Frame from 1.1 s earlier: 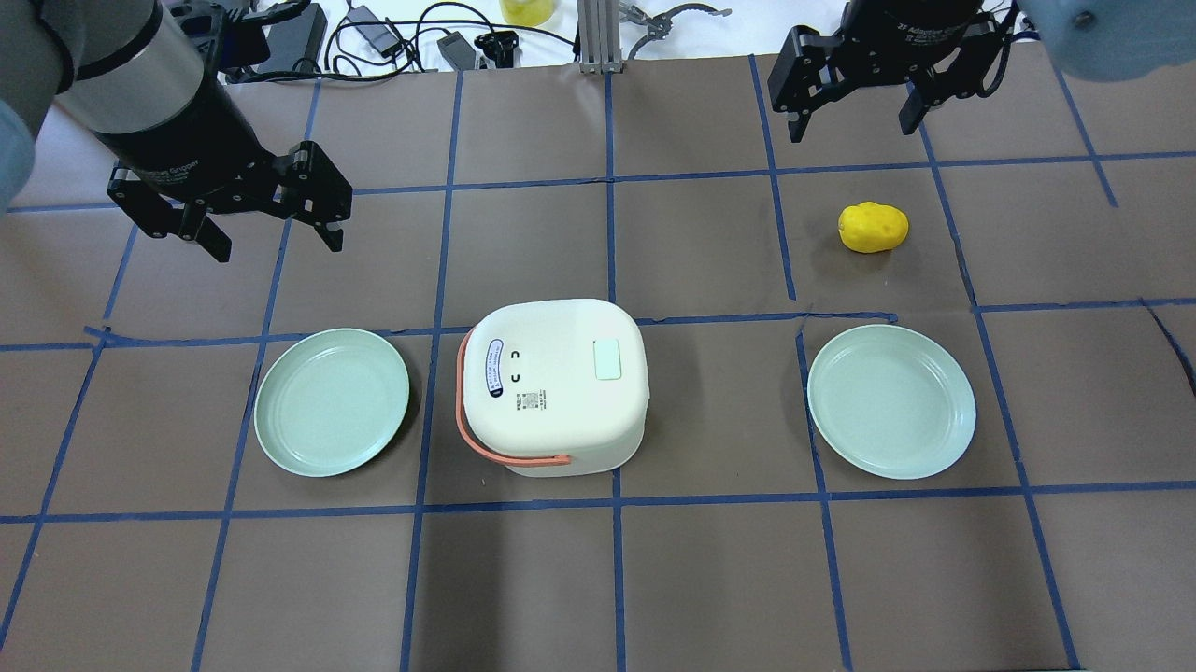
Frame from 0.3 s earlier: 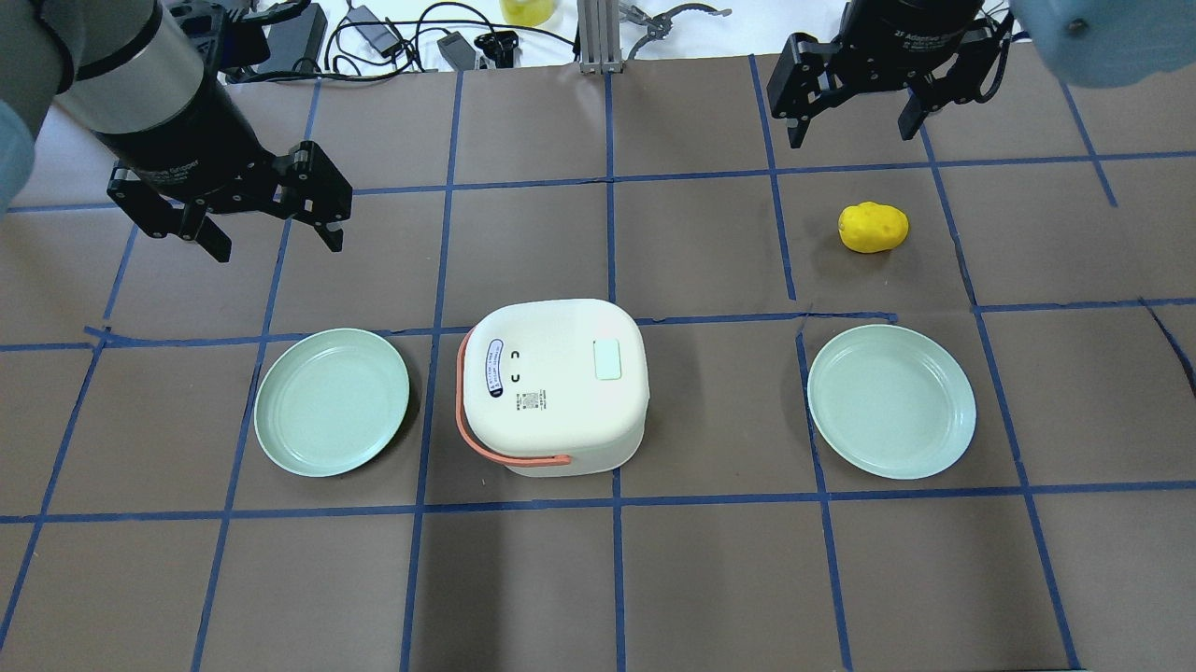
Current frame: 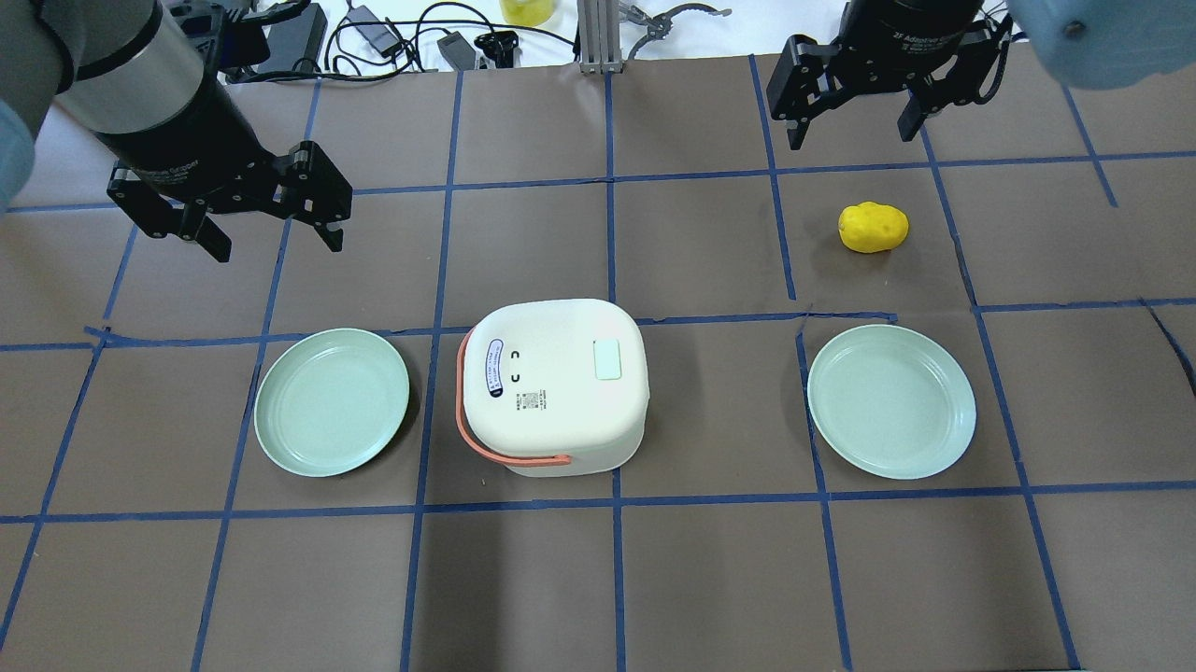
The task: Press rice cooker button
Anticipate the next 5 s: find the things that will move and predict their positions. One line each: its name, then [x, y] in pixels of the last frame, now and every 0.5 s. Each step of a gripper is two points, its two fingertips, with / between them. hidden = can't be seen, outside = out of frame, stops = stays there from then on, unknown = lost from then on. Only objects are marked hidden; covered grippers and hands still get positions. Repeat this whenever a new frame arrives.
robot's right gripper: [798, 140]/[900, 133] [793, 152]/[888, 146] [769, 211]/[799, 210] [706, 266]/[706, 266] [628, 310]/[629, 311] [615, 331]/[615, 331] [616, 354]/[616, 354] stops

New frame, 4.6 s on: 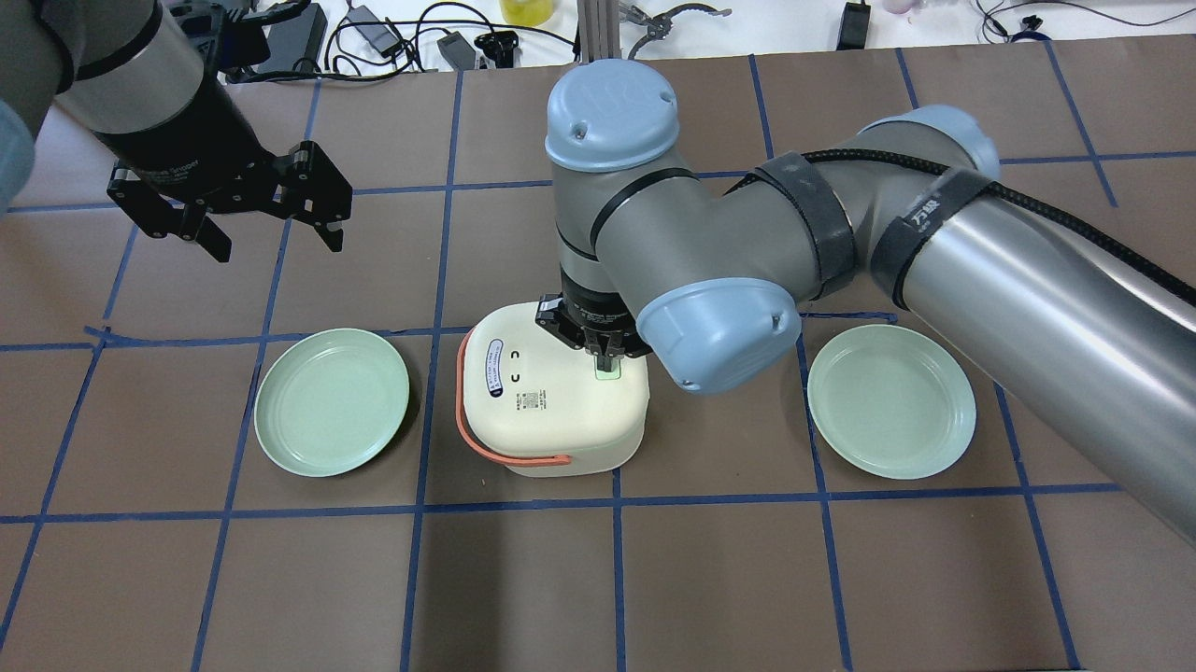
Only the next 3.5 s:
white rice cooker lid: [555, 377] [555, 376] [555, 375] [551, 370] [545, 363] [538, 356] [450, 342] [450, 342]
robot's right gripper: [609, 362]/[609, 362] [611, 360]/[612, 360] [611, 360]/[612, 361] [612, 363]/[613, 363] [618, 341]/[620, 342] [630, 279]/[699, 284] [711, 199]/[810, 191] [782, 146]/[882, 133]

